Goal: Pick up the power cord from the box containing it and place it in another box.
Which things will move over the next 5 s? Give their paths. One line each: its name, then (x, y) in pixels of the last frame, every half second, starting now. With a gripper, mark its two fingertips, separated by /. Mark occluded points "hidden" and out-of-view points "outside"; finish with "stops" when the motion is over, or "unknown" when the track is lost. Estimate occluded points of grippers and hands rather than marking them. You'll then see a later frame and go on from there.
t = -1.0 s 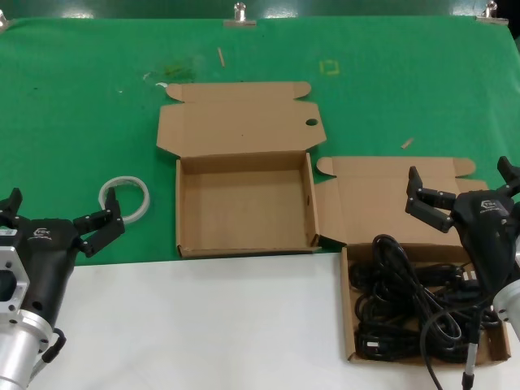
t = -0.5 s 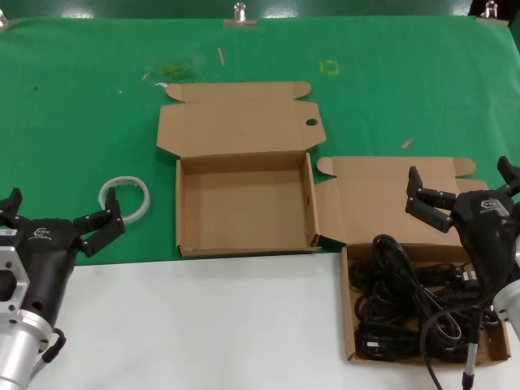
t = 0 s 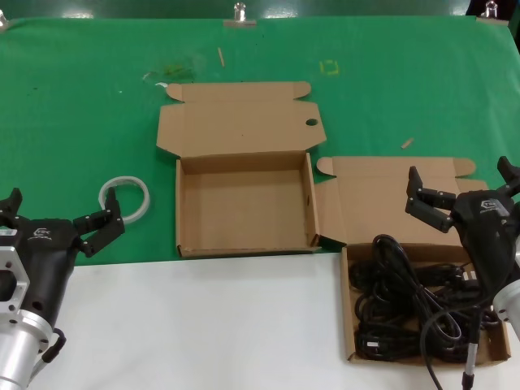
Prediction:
black bundled power cord: (414, 286) (414, 286) (414, 286) (414, 286) (414, 286) (414, 286) (415, 285) (419, 280) (424, 222) (305, 148) (247, 156)
robot's left gripper: (24, 181)/(116, 185) (24, 181)/(116, 185) (25, 180)/(115, 184) (32, 177)/(110, 181) (50, 172)/(98, 175) (66, 170)/(84, 171) (72, 170)/(79, 170) stops
robot's right gripper: (414, 172)/(499, 162) (414, 172)/(499, 162) (397, 159)/(484, 144) (336, 247)/(412, 228) (369, 284)/(446, 278) (388, 295)/(457, 294) (410, 302)/(451, 301) (419, 299)/(434, 298) (430, 242)/(441, 241) (308, 145)/(317, 142) (249, 167)/(257, 164)

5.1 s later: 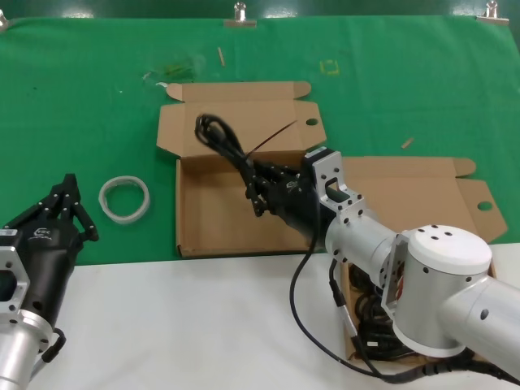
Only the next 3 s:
black bundled power cord: (240, 161) (244, 177) (247, 194) stops
robot's left gripper: (73, 170)/(78, 170) (73, 170)/(78, 170) (72, 170)/(78, 170) (69, 170)/(82, 171) (55, 171)/(93, 173) (35, 177)/(109, 180) (26, 180)/(114, 184)
robot's right gripper: (248, 170)/(257, 166) (249, 163)/(268, 153) (265, 83)/(315, 53) (264, 82)/(339, 45) (285, 82)/(369, 50) (321, 94)/(407, 70) (364, 123)/(450, 106)

